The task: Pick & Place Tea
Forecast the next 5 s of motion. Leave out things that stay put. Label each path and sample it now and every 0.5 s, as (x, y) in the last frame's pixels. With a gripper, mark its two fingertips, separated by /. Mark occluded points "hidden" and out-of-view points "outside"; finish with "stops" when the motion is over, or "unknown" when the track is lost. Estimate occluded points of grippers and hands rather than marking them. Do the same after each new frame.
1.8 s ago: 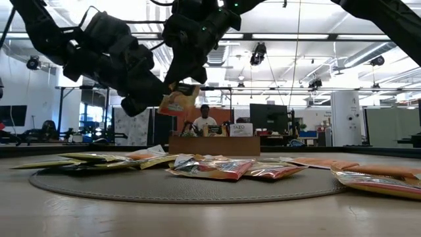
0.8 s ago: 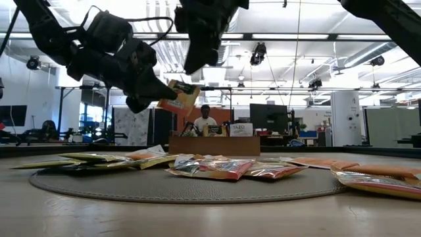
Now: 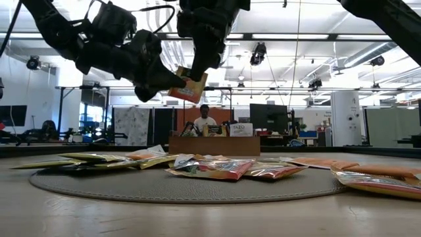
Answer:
orange and red tea packet: (188, 85) (194, 90) (210, 111) (216, 125) (216, 131) hidden hidden hidden hidden hidden hidden
white and orange tea packet: (146, 153) (146, 153) (146, 153) (146, 153) (146, 153) (146, 153) (146, 153) (146, 153) (150, 154) (166, 149) (193, 107)
robot's left gripper: (185, 86)/(185, 86) (183, 92)/(185, 86) (174, 109)/(178, 102) (173, 110)/(177, 104) (173, 110)/(176, 103) (166, 120)/(169, 113) (143, 134)/(143, 124) (146, 150)/(148, 141) (158, 156)/(160, 147) (177, 147)/(177, 147) (196, 88)/(196, 88)
robot's right gripper: (193, 77)/(193, 78) (199, 84)/(199, 84) (217, 107)/(217, 107) (217, 123)/(217, 123) (215, 125)/(215, 125) (216, 113)/(216, 110) (215, 97)/(217, 98) (224, 112)/(227, 113) (248, 114)/(254, 116) (237, 109)/(242, 111) (218, 73)/(218, 76)

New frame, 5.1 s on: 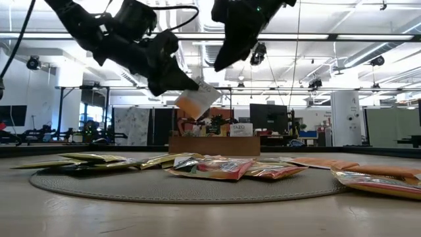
white and orange tea packet: (198, 99) (212, 86) (213, 87) (226, 96) (237, 104) (241, 112) (246, 120) (241, 124) (241, 121) (229, 104) (211, 87)
robot's left gripper: (198, 88)/(198, 88) (211, 75)/(211, 75) (212, 73)/(212, 73) (211, 74)/(211, 74) (194, 98)/(195, 97) (167, 92)/(168, 91) (155, 112)/(156, 111) (157, 117)/(158, 115) (157, 117)/(158, 116) (172, 98)/(173, 97) (189, 84)/(189, 82)
robot's right gripper: (215, 67)/(215, 70) (218, 74)/(219, 76) (221, 77)/(221, 77) (225, 81)/(225, 81) (242, 94)/(242, 94) (250, 100)/(250, 100) (247, 113)/(247, 113) (243, 117)/(243, 117) (246, 113)/(246, 113) (240, 100)/(240, 100) (216, 75)/(216, 75)

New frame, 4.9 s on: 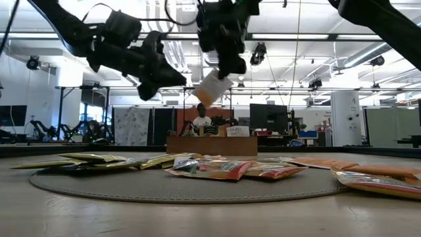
white and orange tea packet: (212, 88) (212, 88) (226, 101) (236, 117) (238, 128) (239, 135) (239, 139) stops
robot's left gripper: (186, 83)/(186, 81) (199, 88)/(199, 86) (197, 89)/(198, 87) (193, 92)/(193, 90) (192, 95)/(192, 93) (189, 99)/(190, 97) (186, 104)/(187, 103) (178, 106)/(178, 105) (179, 98)/(179, 97) (182, 92)/(183, 90) (175, 91)/(177, 88)
robot's right gripper: (221, 78)/(221, 78) (213, 74)/(213, 74) (220, 85)/(220, 85) (232, 109)/(232, 109) (233, 119)/(233, 119) (238, 130)/(238, 130) (236, 125)/(237, 125) (243, 103)/(245, 104) (259, 66)/(262, 69) (332, 87)/(337, 91) (315, 83)/(317, 87)

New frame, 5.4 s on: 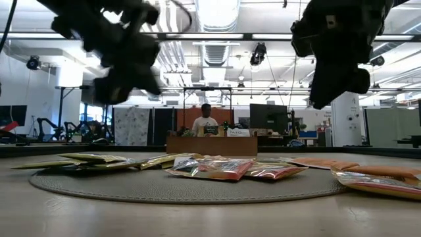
yellow tea packet: (168, 160) (168, 160) (168, 160) (168, 160) (173, 159) (181, 157) (185, 142) (189, 127) (193, 112) (230, 38) (228, 10)
round grey placemat: (191, 180) (191, 180) (191, 180) (191, 180) (192, 179) (201, 178) (206, 177) (211, 176) (216, 174) stops
robot's left gripper: (154, 99)/(155, 96) (106, 120)/(106, 118) (144, 110)/(145, 103) (138, 147)/(139, 140) (144, 163)/(147, 156) (152, 166)/(155, 160) (166, 161)/(169, 155) (172, 156)/(176, 150) (181, 100)/(184, 90) (179, 33)/(181, 23) (189, 9)/outside
robot's right gripper: (312, 101)/(315, 107) (248, 97)/(253, 106) (211, 109)/(220, 124) (184, 134)/(195, 145) (194, 132)/(203, 143) (193, 145)/(203, 154) (193, 143)/(204, 153) (184, 137)/(189, 142) (200, 104)/(200, 104) (233, 40)/(233, 40) (232, 11)/(232, 11)

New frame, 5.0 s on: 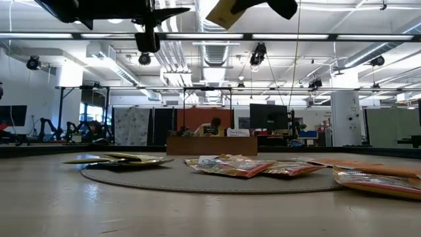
yellow tea packet: (228, 10) (227, 11) (226, 16) (216, 18) (210, 19) (209, 18) (208, 19) (205, 21) (203, 24) (201, 30) (198, 36)
robot's left gripper: (189, 9)/outside (190, 17)/(190, 7) (192, 4)/outside (186, 12)/(188, 12) (190, 26)/(193, 30) (188, 24)/(192, 28) (189, 29)/(193, 33) (190, 30)/(192, 32) (192, 31)/(193, 31) (187, 41)/(187, 41) (192, 41)/(193, 41)
robot's right gripper: (232, 11)/(232, 11) (232, 4)/(232, 4) (227, 15)/(227, 15) (209, 13)/(209, 13) (202, 22)/(202, 22) (202, 26)/(202, 26) (200, 23)/(200, 23) (198, 22)/(198, 23) (199, 23)/(200, 24) (205, 16)/(208, 22) outside/(230, 3)

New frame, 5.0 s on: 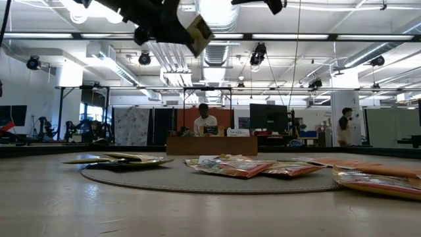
yellow tea packet: (198, 36) (212, 11) (205, 26) (199, 40) (193, 53) (187, 59) (184, 66) (188, 63) (192, 61) (195, 59) (195, 59)
robot's left gripper: (192, 41)/(193, 41) (205, 16)/(206, 15) (204, 18)/(204, 18) (197, 50)/(197, 49) (188, 59)/(188, 58) (181, 63)/(181, 62) (176, 74)/(176, 73) (177, 70)/(177, 69) (187, 67)/(187, 66) stops
robot's right gripper: outside/(230, 3) outside/(248, 1) outside/(251, 4) (249, 4)/(251, 6) (221, 30)/(224, 32) (211, 42)/(213, 44) (207, 45)/(208, 46) (196, 49)/(197, 51) (193, 48)/(194, 51) (197, 52)/(198, 54) (199, 57)/(199, 57)

